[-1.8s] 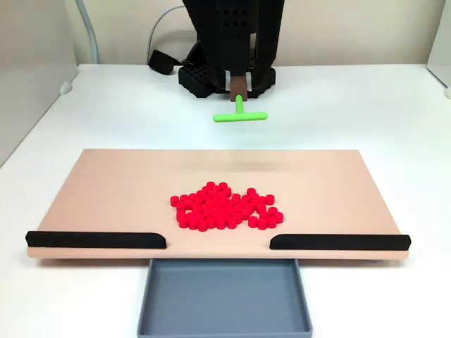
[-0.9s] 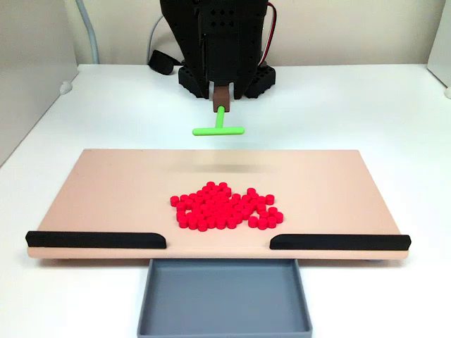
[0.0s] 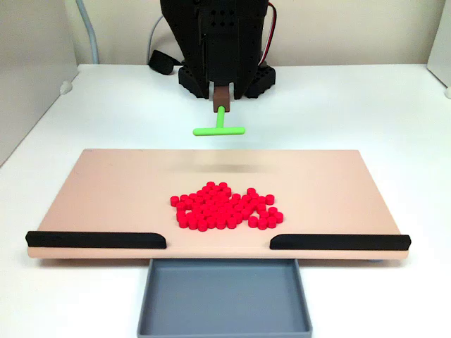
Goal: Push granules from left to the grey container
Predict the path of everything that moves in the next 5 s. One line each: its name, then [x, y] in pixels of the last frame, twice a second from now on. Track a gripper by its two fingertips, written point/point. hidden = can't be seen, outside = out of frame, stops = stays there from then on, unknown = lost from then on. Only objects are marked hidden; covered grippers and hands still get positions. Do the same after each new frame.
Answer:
green T-shaped pusher with brown handle: [221, 115] [221, 115] [221, 115] [230, 114] [250, 111] [292, 121] [336, 153] [344, 185] [336, 207] [321, 212] [312, 214]
gripper: [216, 93]/[224, 93] [216, 93]/[224, 93] [216, 93]/[224, 93] [213, 92]/[221, 92] [261, 88]/[268, 91] [312, 95]/[318, 99] [361, 131]/[365, 135] [381, 158]/[387, 163] [368, 189]/[372, 194] [357, 194]/[361, 200] [346, 196]/[349, 202]

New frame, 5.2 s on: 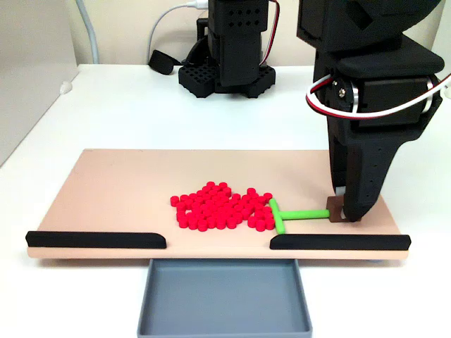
green T-shaped pusher with brown handle: [309, 214] [300, 216] [292, 219] [286, 221] [283, 223] [280, 226] [278, 229] [275, 231] [269, 234] [264, 236] [260, 238]
pile of red granules: [223, 208] [221, 208] [219, 209] [218, 209] [217, 210] [216, 210] [216, 211] [215, 210] stops
gripper: [343, 196]/[346, 202] [335, 198]/[338, 204] [328, 199]/[331, 205] [321, 200]/[325, 206] [315, 202]/[320, 208] [310, 204]/[315, 209] [306, 205]/[312, 211] [301, 206]/[307, 211] [292, 207]/[298, 213] [282, 209]/[290, 215] [277, 210]/[285, 215]

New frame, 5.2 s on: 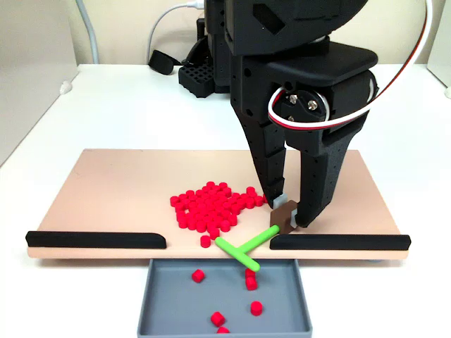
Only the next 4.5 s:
green T-shaped pusher with brown handle: [258, 239] [258, 240] [256, 240] [251, 230] [249, 171] [246, 101] [246, 81] stops
gripper: [275, 210]/[282, 215] [274, 211]/[282, 215] [269, 209]/[277, 213] [266, 201]/[275, 205] [266, 152]/[275, 154] [247, 74]/[256, 74] [241, 64]/[249, 64] [234, 62]/[243, 62] [244, 63]/[252, 62] [237, 63]/[245, 62]

